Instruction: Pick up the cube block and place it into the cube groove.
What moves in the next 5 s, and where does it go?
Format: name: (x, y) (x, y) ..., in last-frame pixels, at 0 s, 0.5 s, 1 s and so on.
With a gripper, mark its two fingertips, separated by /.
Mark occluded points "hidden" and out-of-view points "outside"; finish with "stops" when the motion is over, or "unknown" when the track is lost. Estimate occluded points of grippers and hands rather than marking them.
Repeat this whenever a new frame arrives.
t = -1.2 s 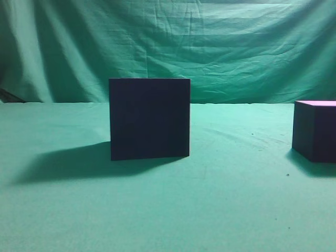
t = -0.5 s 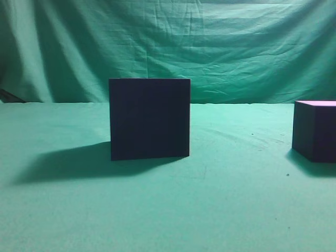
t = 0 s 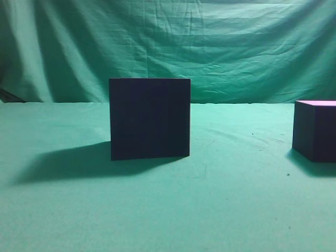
small purple cube: (320, 131) (320, 131) (320, 131) (320, 131) (317, 122) (264, 74) (167, 30) (152, 46) (154, 52) (155, 53) (160, 59)
black robot gripper: outside outside outside (315, 61)/(335, 61) (295, 102)/(335, 102) (291, 100)/(335, 100) outside (125, 28)/(181, 38) (127, 33)/(182, 44) (128, 34)/(183, 45) (131, 42)/(188, 51)

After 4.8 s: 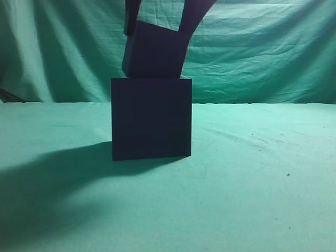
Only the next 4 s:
small purple cube: (156, 54) (167, 69) hidden hidden hidden hidden hidden hidden hidden
large dark box with cube groove: (152, 119) (164, 121) stops
black robot gripper: (128, 35)/(184, 45) (136, 51)/(194, 59) (129, 34)/(197, 47) outside outside outside outside outside outside

